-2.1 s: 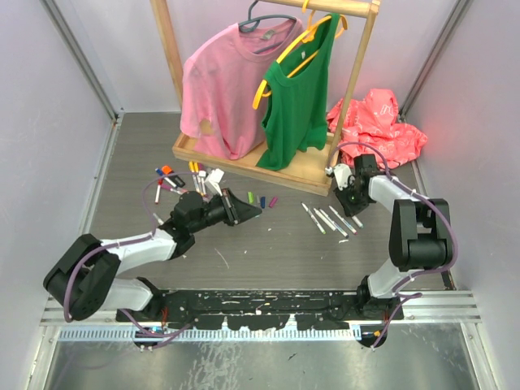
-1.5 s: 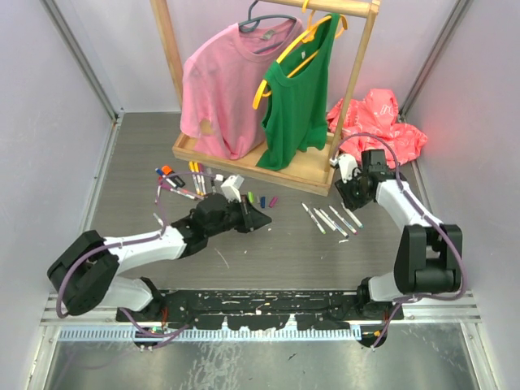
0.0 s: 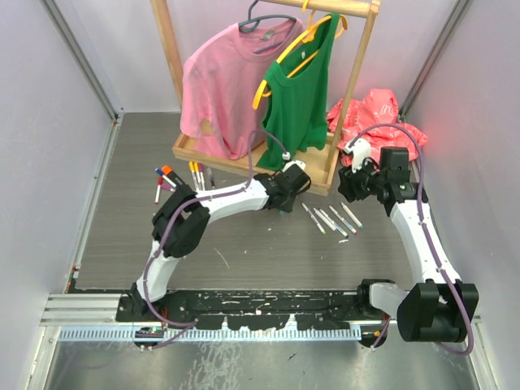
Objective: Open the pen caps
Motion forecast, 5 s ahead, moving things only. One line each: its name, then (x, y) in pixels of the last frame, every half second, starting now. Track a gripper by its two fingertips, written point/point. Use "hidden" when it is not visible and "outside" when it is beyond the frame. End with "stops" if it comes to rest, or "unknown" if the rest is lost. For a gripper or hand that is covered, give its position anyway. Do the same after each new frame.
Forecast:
dark purple pen: (211, 180) (211, 180) (213, 184) (213, 184) (214, 184) (215, 184) (217, 185) (227, 186) (250, 191) (278, 198) (281, 195)
clear pen cap: (209, 171) (209, 171) hidden hidden hidden hidden hidden (227, 170) (250, 172) (279, 178) (279, 176)
robot's left gripper: (280, 203)/(287, 206) (247, 205)/(261, 209) (212, 186)/(228, 186) (207, 181)/(219, 180) (209, 185)/(219, 184) (213, 186)/(219, 185) (216, 186)/(218, 186) (225, 186)/(227, 186) (252, 191)/(253, 192) (279, 200)/(280, 200) (282, 198)/(283, 198)
robot's right gripper: (339, 189)/(351, 182) (336, 191)/(347, 183) (334, 192)/(344, 183) (334, 194)/(344, 185) (334, 193)/(345, 185) (335, 193)/(345, 184) (334, 193)/(345, 184) (320, 195)/(329, 186) (303, 192)/(308, 180) (295, 210)/(298, 195) (289, 211)/(294, 199)

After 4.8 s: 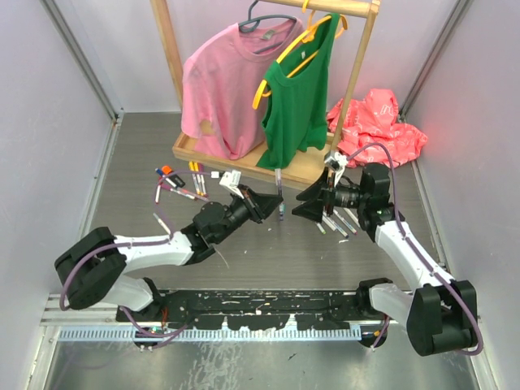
dark purple pen: (280, 195) (284, 197) (288, 199) (289, 199) (288, 193) (291, 193) (292, 193) (293, 195) (294, 197) stops
clear pen cap: (278, 175) (282, 177) (286, 179) (287, 179) (284, 175) (288, 174) (288, 173) (288, 175) stops
robot's left gripper: (280, 197)/(281, 197) (288, 202)/(289, 203) (290, 201)/(291, 201) (289, 201)/(290, 202) (288, 196)/(289, 196) (292, 197)/(293, 197) (288, 193)/(296, 197) (281, 177)/(287, 182) (290, 174)/(291, 175) (293, 178)/(294, 179) (293, 179)/(294, 180)
robot's right gripper: (292, 211)/(296, 197) (285, 209)/(290, 200) (283, 210)/(287, 201) (283, 213)/(287, 203) (283, 219)/(286, 208) (283, 214)/(286, 207) (286, 210)/(286, 209) (287, 213)/(287, 212) (288, 215)/(288, 213) (288, 215)/(288, 214) (290, 213)/(290, 207)

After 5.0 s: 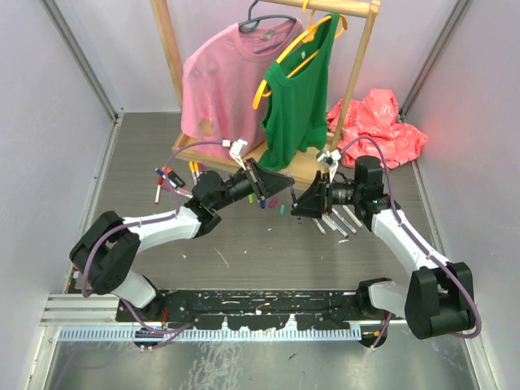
dark purple pen: (294, 200) (295, 201) (289, 205) (326, 191) (365, 201) (362, 212) (361, 215) stops
robot's left gripper: (293, 179)/(294, 180) (294, 181)/(295, 181) (257, 140)/(258, 140) (234, 159)/(235, 159) (268, 212)/(269, 213) (276, 223)/(277, 223) (283, 224)/(284, 224) (288, 220)/(289, 220) (291, 215)/(295, 215) (290, 211)/(298, 212) (285, 211)/(297, 215)
robot's right gripper: (291, 212)/(291, 206) (290, 208)/(291, 205) (285, 208)/(285, 207) (321, 192)/(323, 190) (363, 204)/(366, 203) (360, 215)/(362, 214) (360, 216)/(364, 214) (360, 217)/(368, 214) (363, 208)/(373, 204) (357, 197)/(368, 191) (336, 192)/(346, 182)

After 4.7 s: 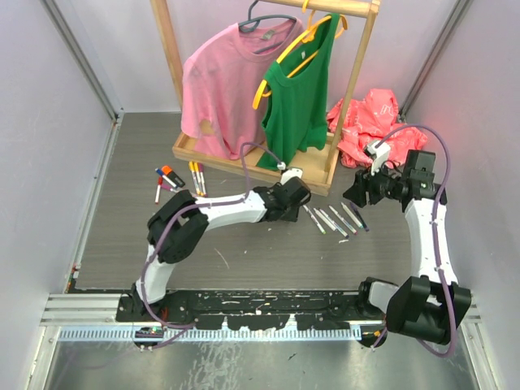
white marker with magenta end: (202, 180) (202, 180) (202, 180) (202, 180) (202, 180) (202, 180) (203, 182) (215, 187) (243, 196) (276, 206) (289, 200)
magenta marker cap: (201, 167) (201, 167) (201, 167) hidden hidden hidden hidden (223, 175) (243, 180) (276, 188) (288, 183)
robot's left gripper: (286, 213)/(295, 215) (271, 214)/(284, 220) (210, 196)/(228, 197) (197, 177)/(205, 174) (201, 180)/(207, 179) (201, 183)/(207, 182) (203, 184)/(205, 183) (211, 190)/(212, 189) (249, 208)/(250, 208) (276, 212)/(277, 212) (290, 205)/(291, 206)
robot's right gripper: (344, 194)/(355, 186) (333, 199)/(342, 189) (333, 198)/(343, 189) (334, 198)/(344, 189) (332, 199)/(342, 190) (332, 199)/(342, 190) (331, 200)/(341, 191) (323, 203)/(332, 193) (306, 208)/(311, 198) (293, 211)/(296, 200) (290, 213)/(292, 203)

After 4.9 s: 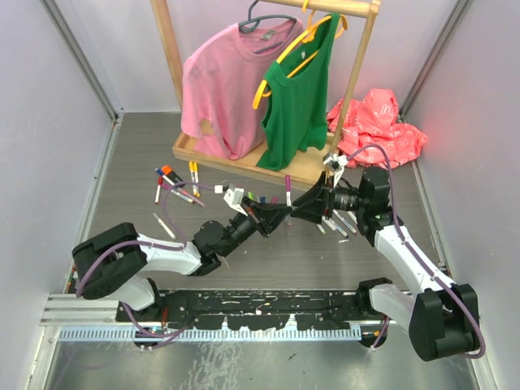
white marker with magenta end: (288, 200) (290, 198) (292, 196) (293, 196) (296, 199) (297, 201) (297, 202) (296, 203) (298, 202) (300, 202) (290, 222)
robot's left gripper: (289, 206)/(290, 207) (294, 202)/(295, 203) (292, 200)/(296, 203) (269, 189)/(289, 196) (275, 187)/(297, 191) (285, 187)/(299, 187) (289, 187)/(297, 187) (292, 188)/(294, 188) (298, 192)/(300, 192) (294, 182)/(296, 182) (246, 143)/(248, 143)
robot's right gripper: (291, 212)/(293, 203) (288, 216)/(289, 207) (288, 214)/(288, 212) (291, 210)/(292, 208) (294, 214)/(295, 212) (295, 215)/(296, 213) (294, 216)/(295, 214) (294, 217)/(295, 215) (293, 213)/(297, 204) (292, 203)/(292, 201) (282, 225)/(283, 223)

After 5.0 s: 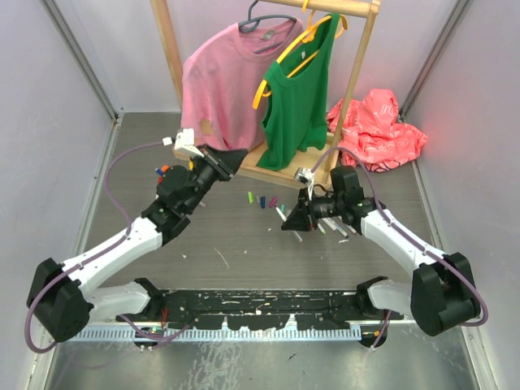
white marker with magenta end: (288, 224) (252, 239) (230, 248) (216, 253) (213, 253) stops
robot's left gripper: (243, 150)/(245, 149) (218, 209)/(220, 208) (198, 224)/(200, 223) (195, 219)/(197, 217) (194, 219)/(199, 216) (190, 223)/(198, 217) (174, 224)/(190, 214) (159, 236)/(177, 225) (161, 236)/(174, 228) (166, 233)/(169, 231) (169, 225)/(170, 224)
robot's right gripper: (281, 227)/(282, 225) (249, 248)/(250, 247) (218, 252)/(220, 251) (211, 255)/(214, 254) (209, 251)/(215, 249) (209, 249)/(216, 246) (213, 243)/(220, 238) (239, 217)/(240, 208) (249, 213)/(250, 204) stops

